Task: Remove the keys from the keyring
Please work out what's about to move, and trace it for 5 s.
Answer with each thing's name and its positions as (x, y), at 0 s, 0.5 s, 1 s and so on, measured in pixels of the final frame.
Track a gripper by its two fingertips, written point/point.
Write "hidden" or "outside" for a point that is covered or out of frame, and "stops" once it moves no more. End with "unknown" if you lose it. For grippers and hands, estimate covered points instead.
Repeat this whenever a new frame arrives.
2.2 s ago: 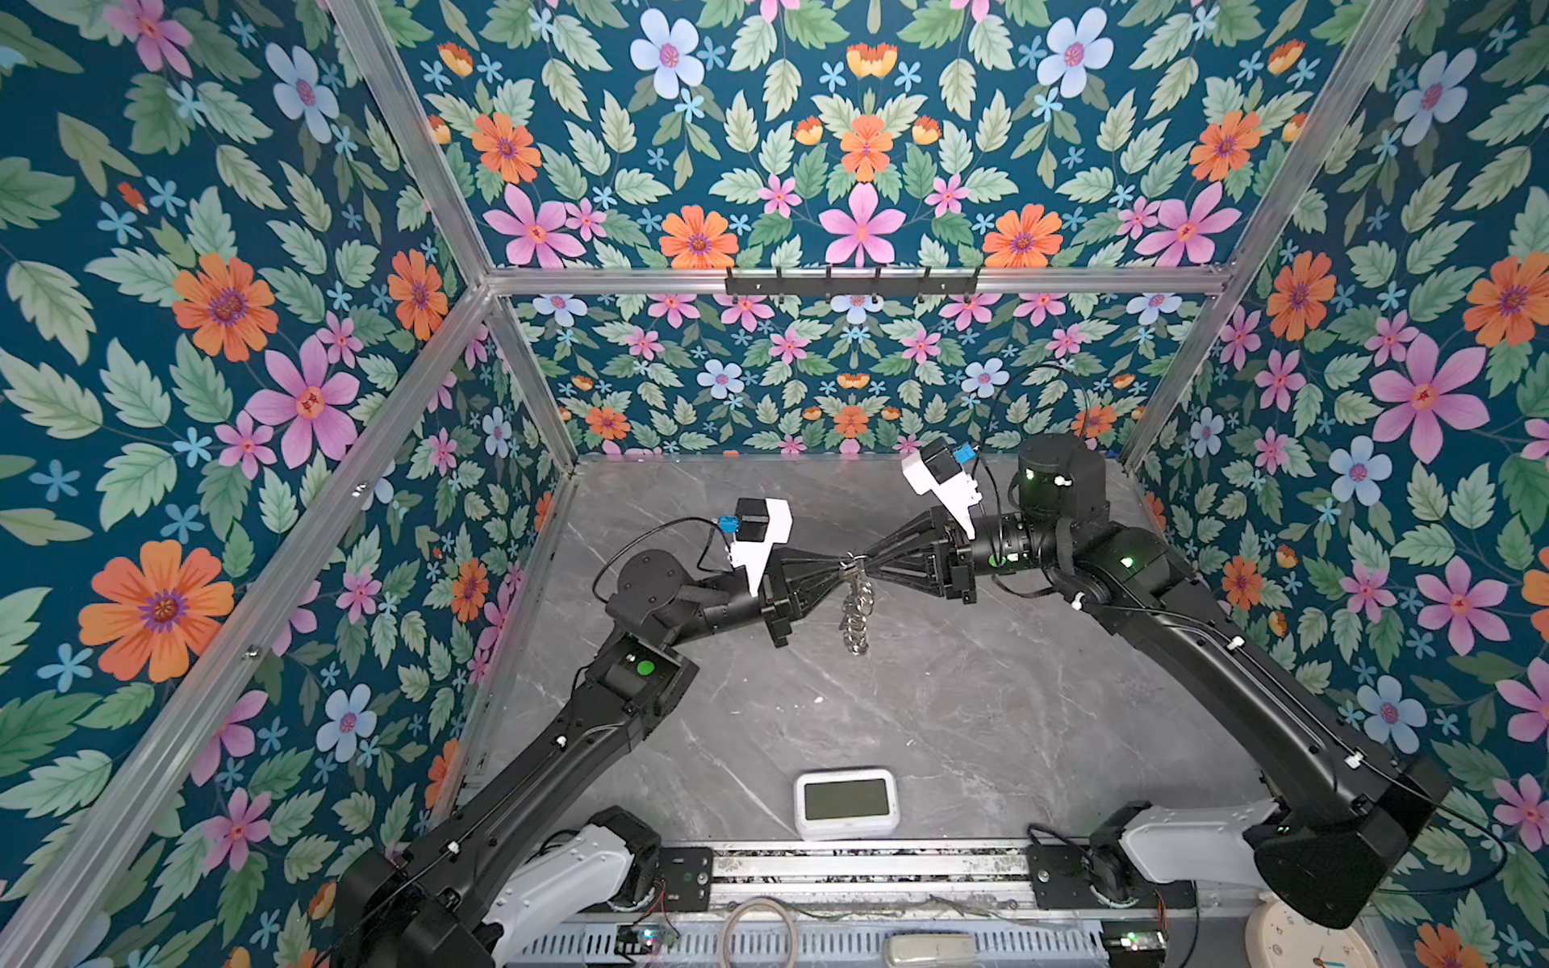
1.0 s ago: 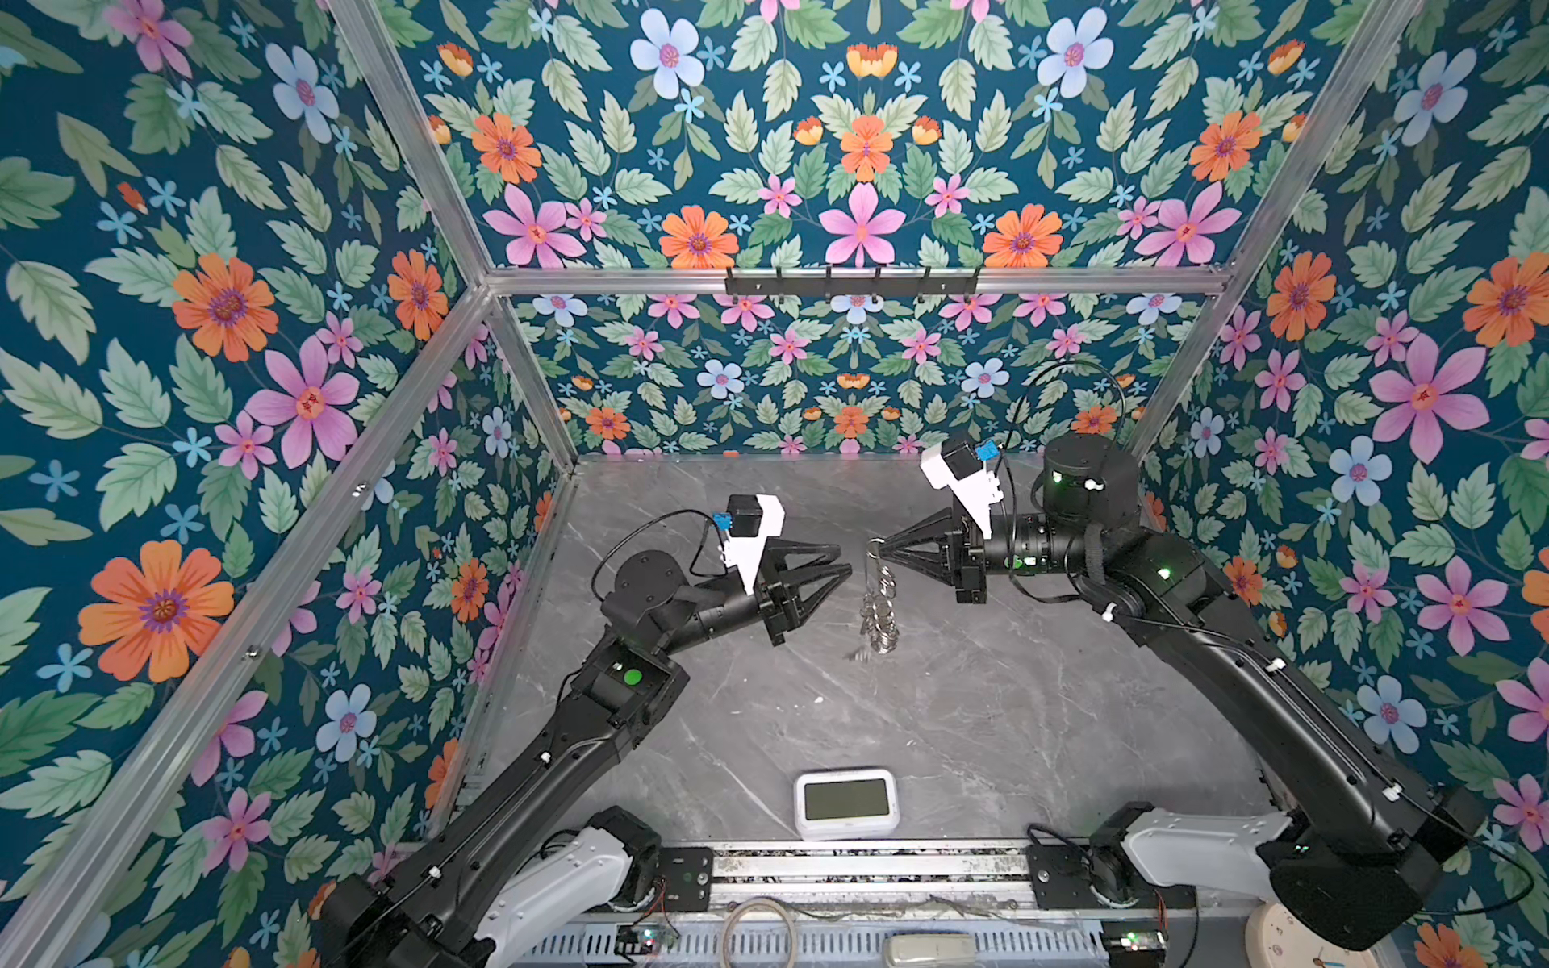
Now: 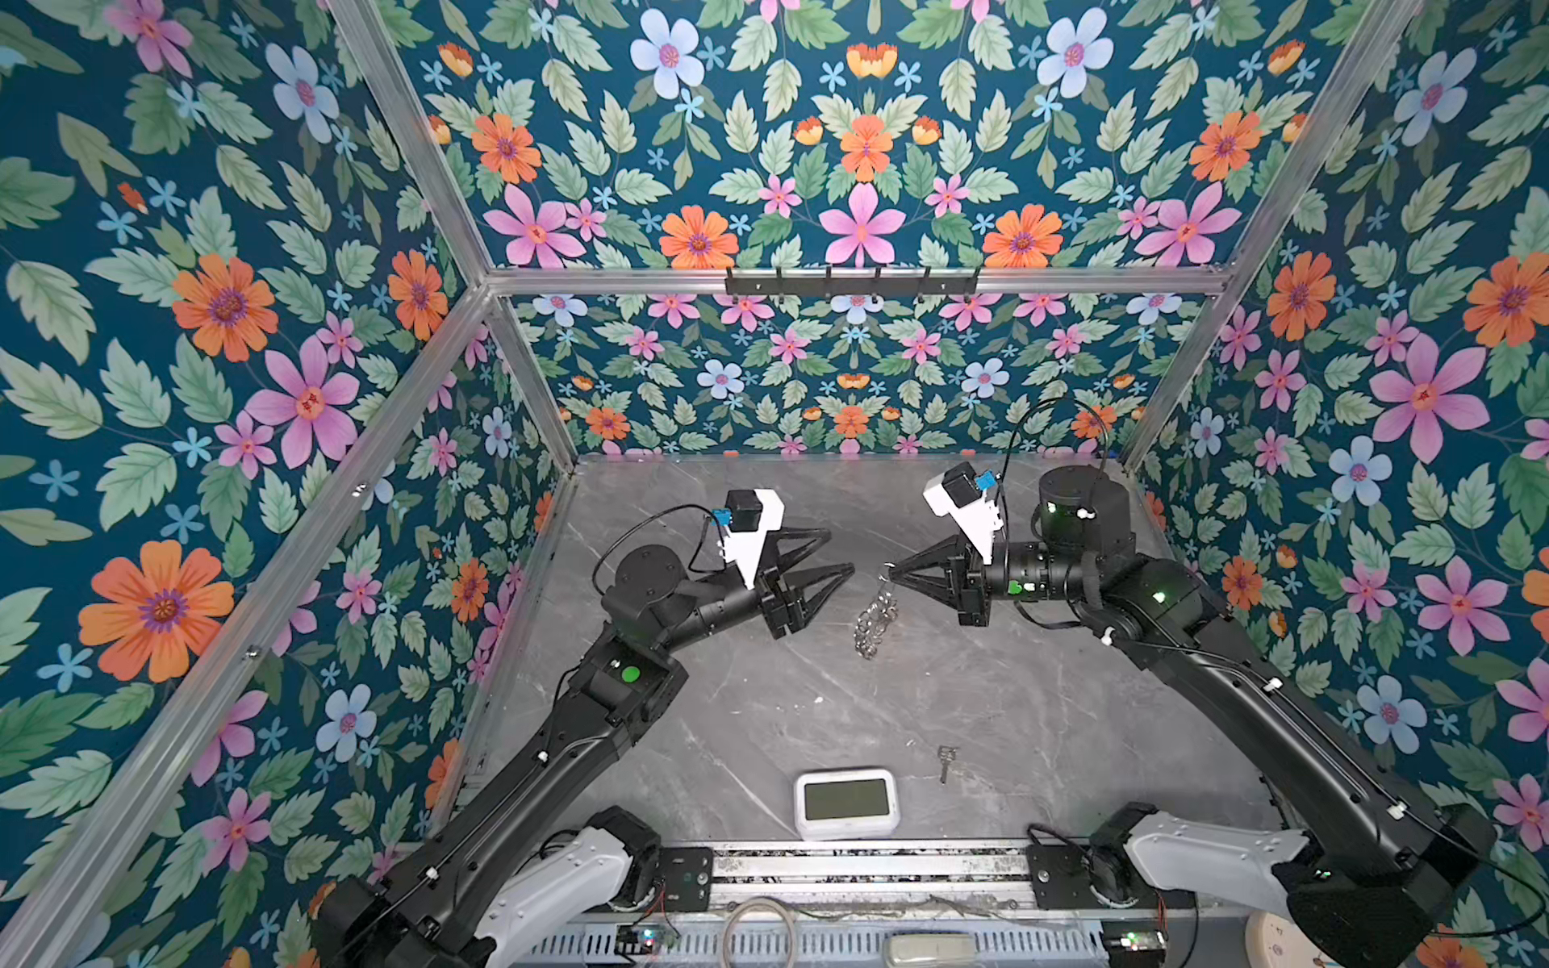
metal ring plate with small keyrings: (876, 615) (869, 582) (862, 572) (855, 572) (851, 563) (851, 557) (854, 555) (853, 556) (851, 555) (848, 554) (852, 569)
robot's left gripper: (830, 533)/(851, 563) (835, 546)/(857, 587) (838, 543)/(856, 572) (846, 552)/(847, 554) (832, 531)/(834, 533) (833, 536)/(835, 537) (833, 525)/(835, 527) (834, 528)/(835, 530) (831, 526)/(832, 528) (827, 521)/(829, 522) (832, 543)/(833, 546)
robot's right gripper: (891, 574)/(891, 574) (890, 539)/(890, 539) (868, 524)/(869, 523) (861, 527)/(861, 527) (894, 549)/(915, 536) (900, 573)/(914, 561) (907, 595)/(917, 579) (892, 592)/(899, 581) (898, 585)/(899, 584) (898, 597)/(914, 579) (894, 602)/(901, 582)

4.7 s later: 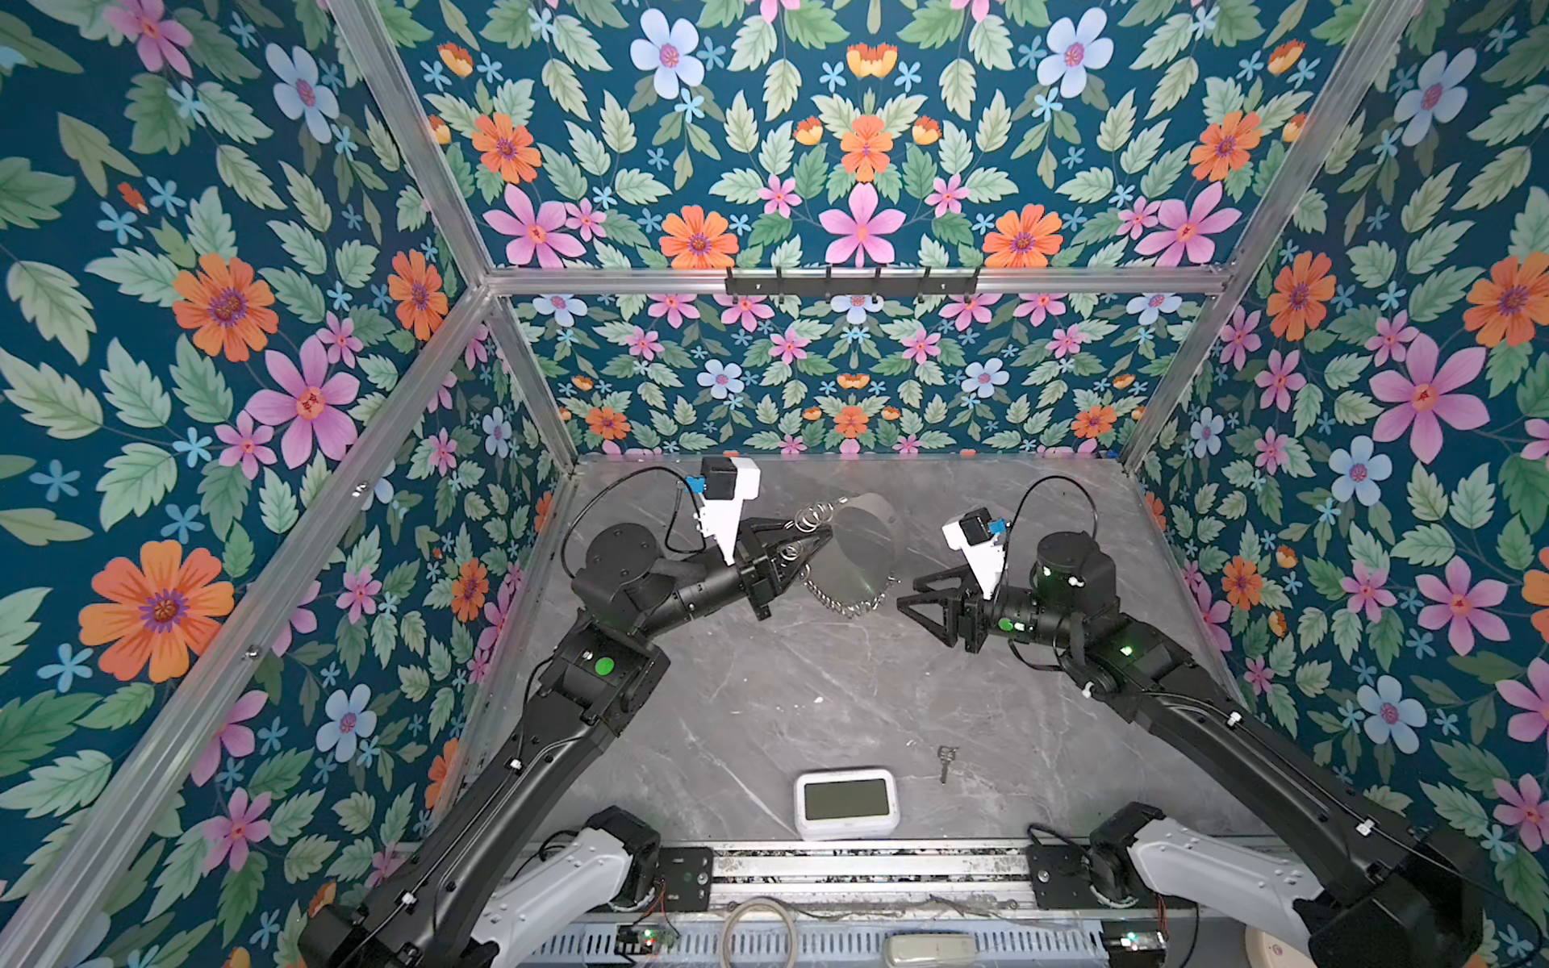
metal ring plate with small keyrings: (847, 554) (854, 578) (852, 564) (846, 562) (847, 563) (842, 561) (835, 557) (927, 687) (980, 709) stops
robot's left gripper: (828, 527)/(830, 529) (832, 545)/(833, 548) (823, 531)/(825, 535) (817, 528)/(819, 531) (823, 534)/(824, 537) (823, 536)/(825, 539) (801, 509)/(828, 535) (769, 519)/(809, 543) (790, 533)/(833, 565) (787, 547)/(830, 570) (787, 556)/(827, 576)
robot's right gripper: (899, 603)/(914, 585) (895, 606)/(898, 586) (911, 618)/(911, 601) (915, 595)/(919, 577) (888, 604)/(895, 584) (887, 594)/(889, 589) (898, 582)/(898, 581) (897, 586)/(898, 585) (897, 610)/(908, 597) (908, 666)/(934, 661) (927, 692)/(943, 691)

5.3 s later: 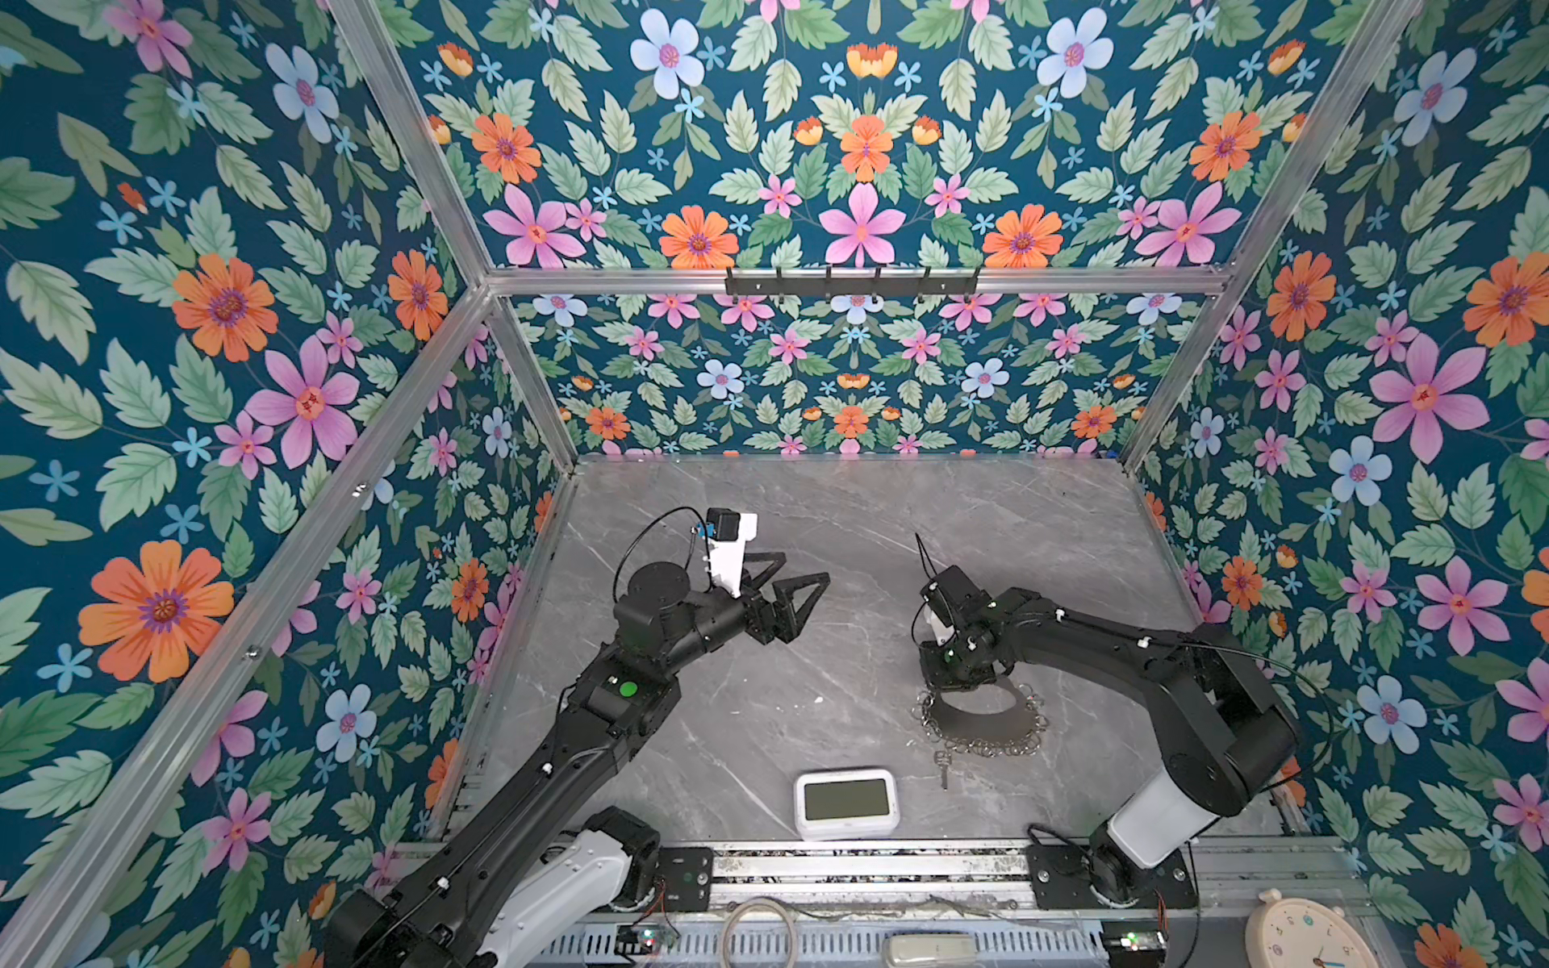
metal ring plate with small keyrings: (980, 711) (961, 669) (941, 626) (925, 604) (895, 622) (870, 624) (866, 620) (870, 621) (874, 622) (864, 607) (854, 593)
robot's left gripper: (786, 556)/(826, 576) (787, 555)/(828, 575) (785, 552)/(826, 573) (802, 542)/(837, 560) (827, 543)/(851, 566) (857, 568)/(869, 589) (870, 571)/(877, 585) (874, 571)/(877, 576) (879, 578)/(879, 578) (864, 553)/(864, 553) (852, 537)/(852, 537)
robot's right gripper: (931, 686)/(940, 685) (934, 688)/(934, 688) (962, 623)/(963, 623) (931, 564)/(931, 564) (891, 571)/(891, 570) (886, 576)/(886, 576) (882, 575)/(882, 575) (881, 573)/(881, 573) (881, 572)/(881, 571) (881, 566)/(887, 554) (880, 574)/(896, 558)

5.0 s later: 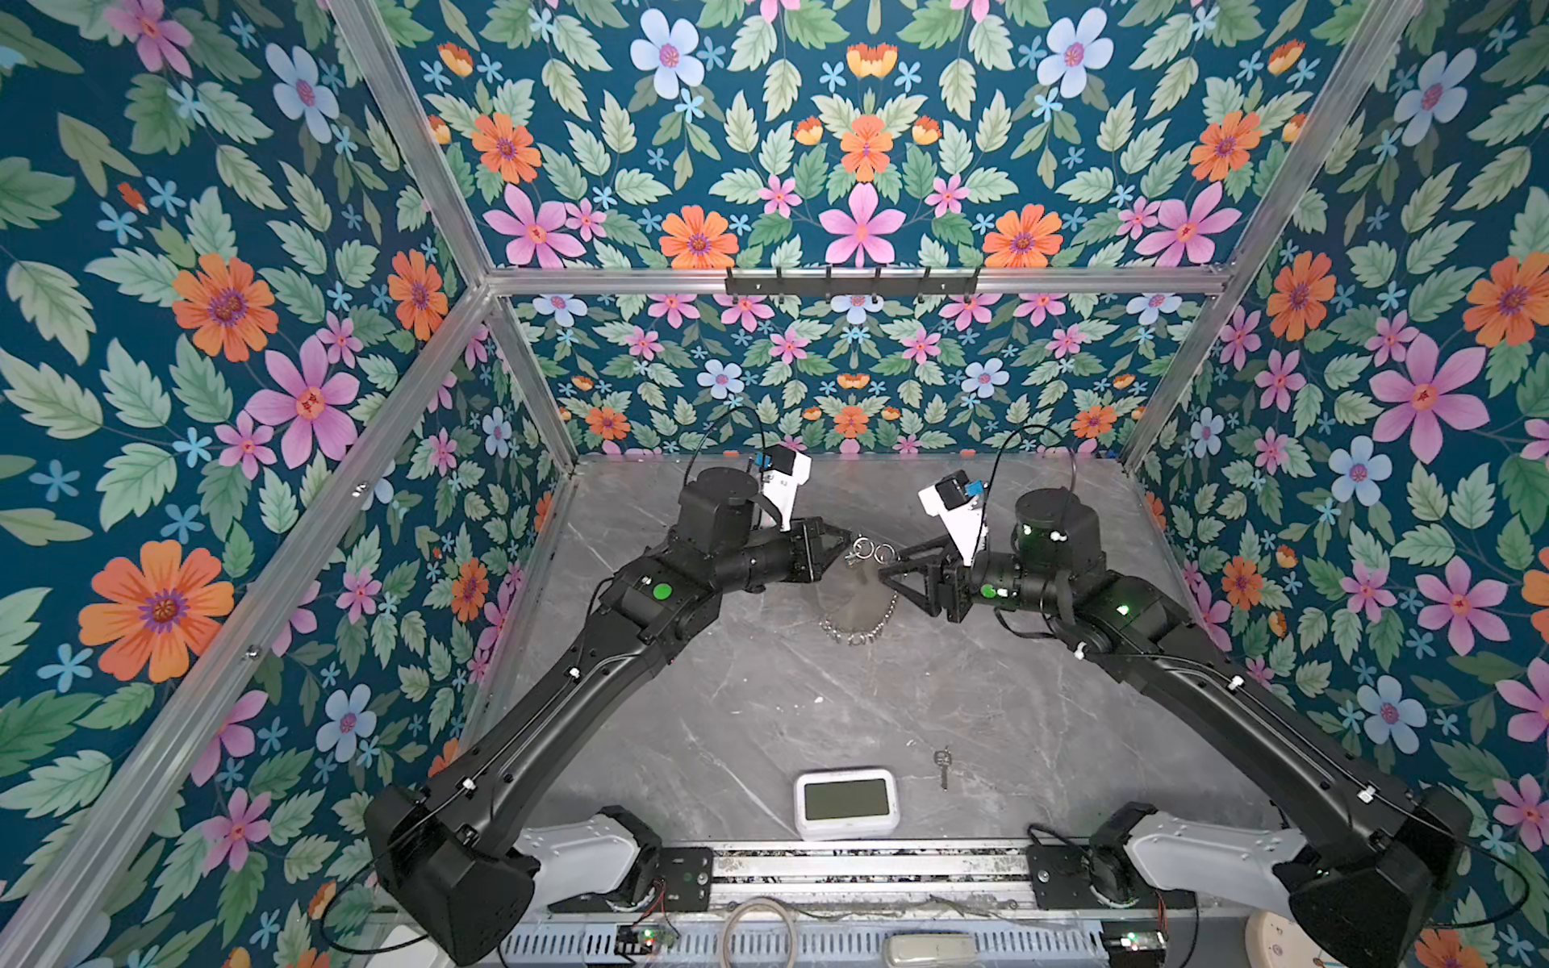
robot's left gripper: (852, 537)/(852, 537) (852, 541)/(852, 541) (850, 550)/(850, 550) (850, 551)/(850, 551) (852, 552)/(852, 552) (851, 552)/(851, 552) (851, 556)/(851, 556) (860, 564)/(860, 564) (867, 570)/(867, 570) stops
robot's right gripper: (881, 574)/(896, 558) (876, 552)/(901, 533) (877, 558)/(897, 538) (853, 573)/(876, 545) (850, 572)/(877, 540) (864, 560)/(892, 531) (882, 542)/(913, 517) (907, 539)/(926, 522) (873, 575)/(878, 562) stops

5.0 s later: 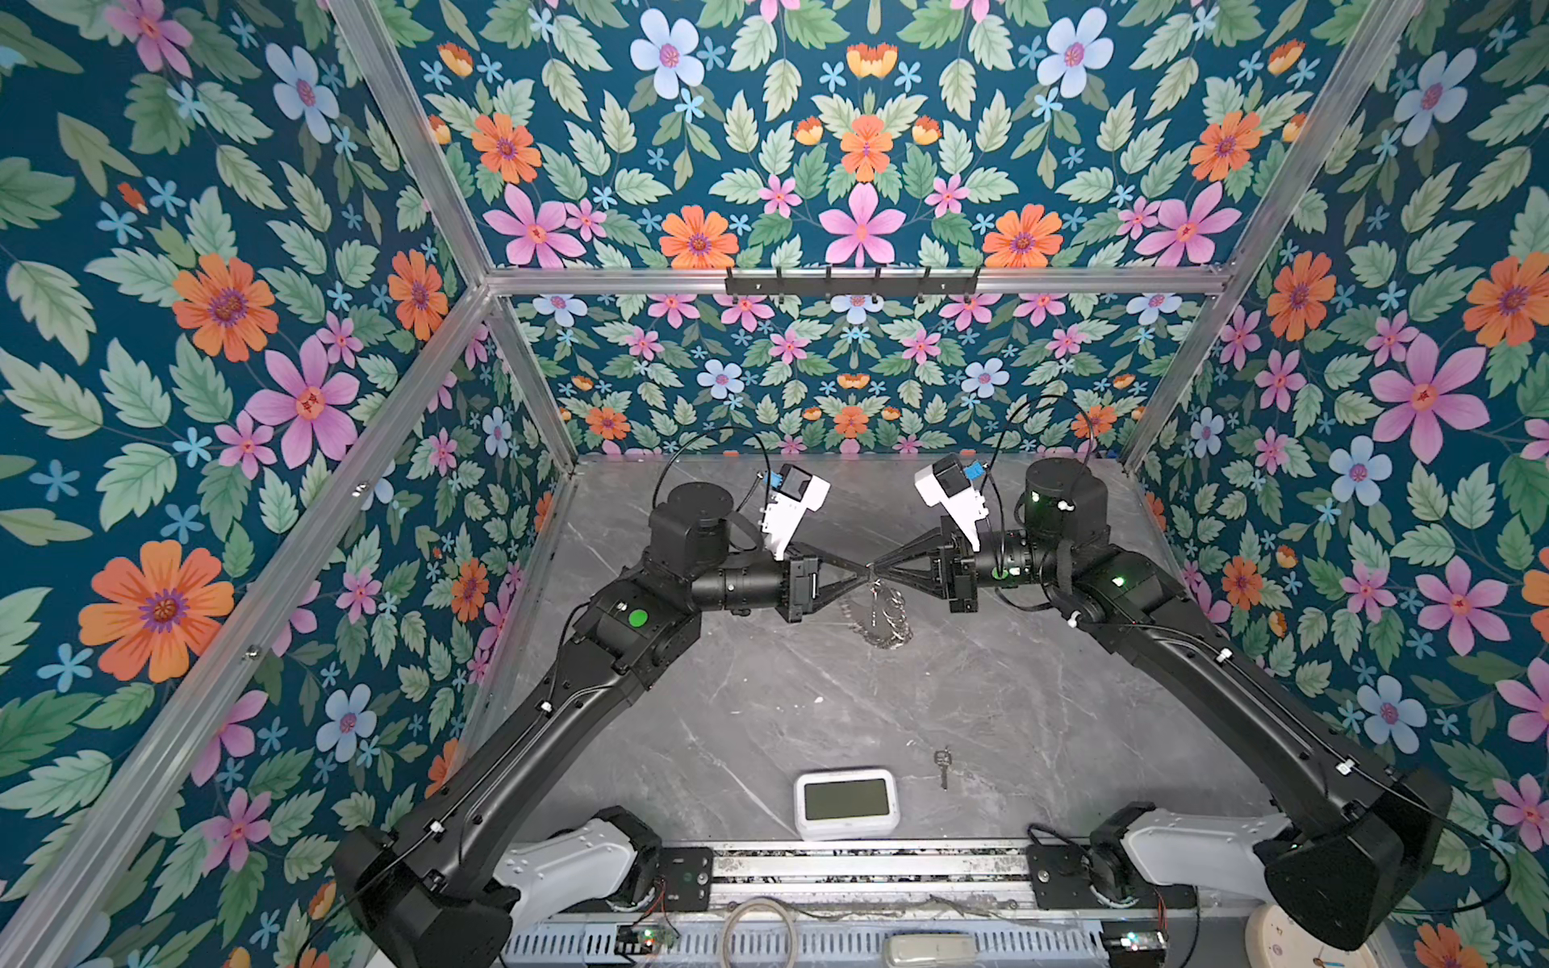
metal ring plate with small keyrings: (879, 612) (888, 612) (893, 612) (885, 614) (881, 615) (886, 595) (893, 624) (881, 639) (899, 647) (911, 650) (899, 632)
robot's left gripper: (870, 573)/(870, 573) (860, 555)/(872, 563) (849, 562)/(869, 579) (871, 559)/(879, 571) (882, 561)/(882, 561) (877, 551)/(877, 551) (903, 579)/(903, 579) (903, 597)/(903, 597) (908, 600)/(908, 600) (905, 600)/(905, 600) (896, 586)/(908, 604)
robot's right gripper: (876, 568)/(876, 568) (882, 570)/(882, 569) (893, 562)/(893, 561) (895, 560)/(895, 560) (891, 561)/(891, 561) (911, 570)/(919, 549) (917, 573)/(923, 560) (918, 601)/(919, 584) (912, 596)/(912, 588) (907, 596)/(907, 596) (910, 583)/(910, 582)

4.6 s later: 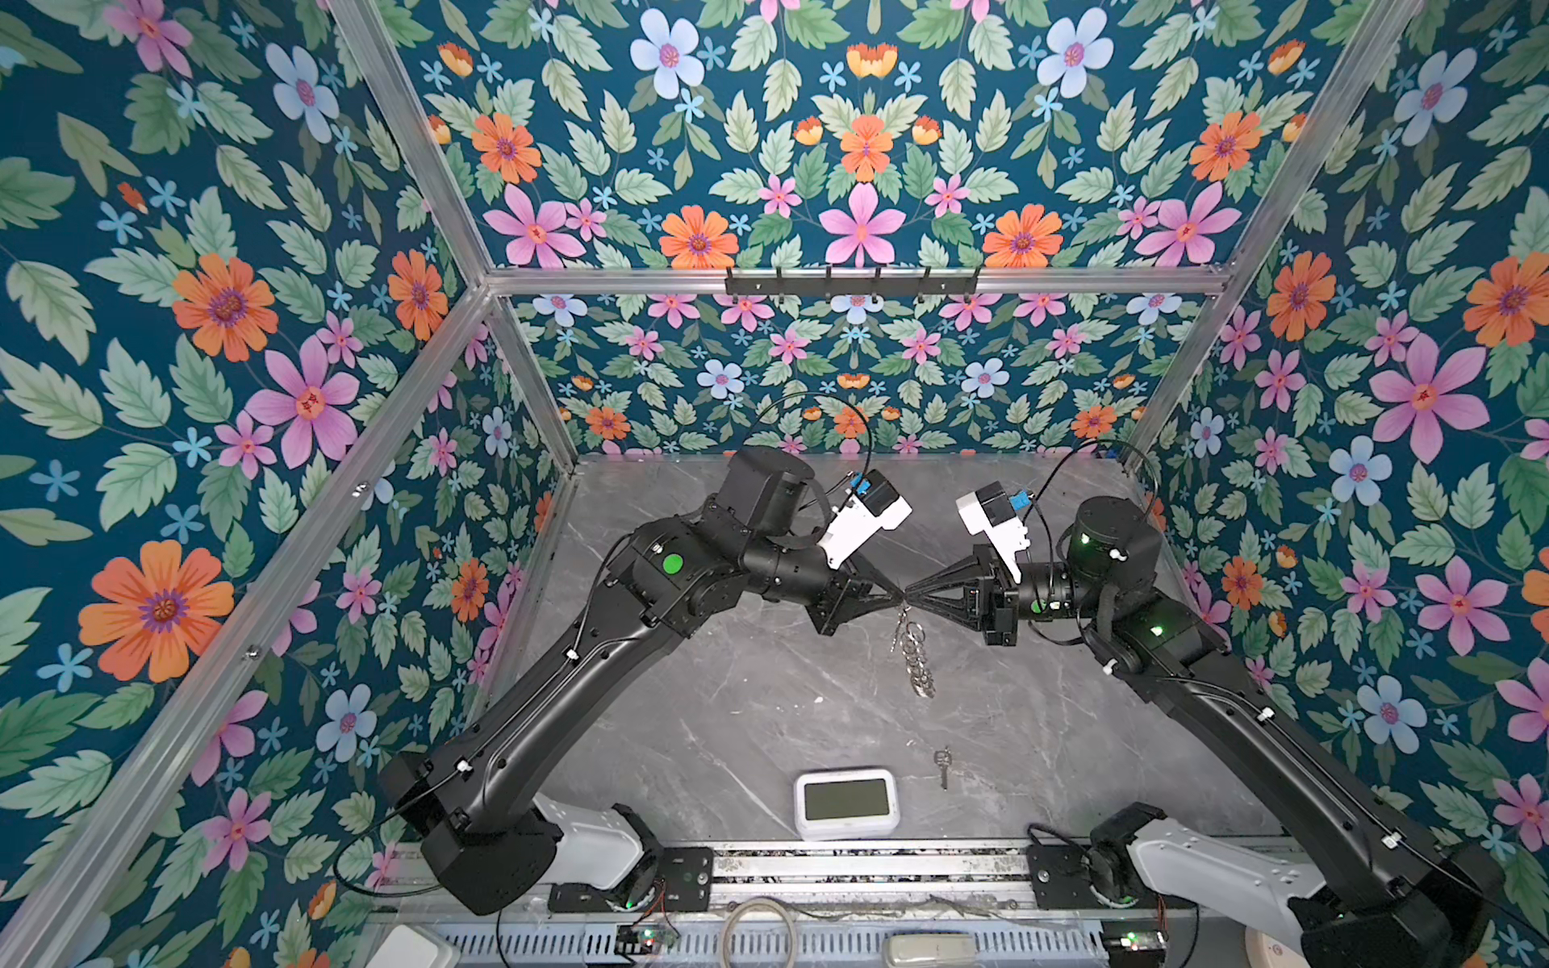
metal ring plate with small keyrings: (913, 651) (895, 627) (894, 629) (909, 623) (907, 636) (906, 648) (908, 642) (912, 631) (917, 619) (919, 612) (920, 607)
robot's left gripper: (905, 599)/(905, 599) (898, 585)/(909, 601) (908, 583)/(908, 583) (904, 591)/(904, 591) (904, 603)/(904, 603) (901, 599)/(905, 604) (867, 582)/(890, 609) (879, 572)/(902, 602) (885, 579)/(906, 606) (900, 583)/(918, 605) (912, 590)/(916, 595)
robot's right gripper: (907, 596)/(907, 595) (911, 577)/(911, 577) (912, 572)/(912, 571) (925, 589)/(926, 573) (909, 605)/(907, 596) (909, 601)/(909, 601) (916, 589)/(916, 589) (915, 577)/(915, 577) stops

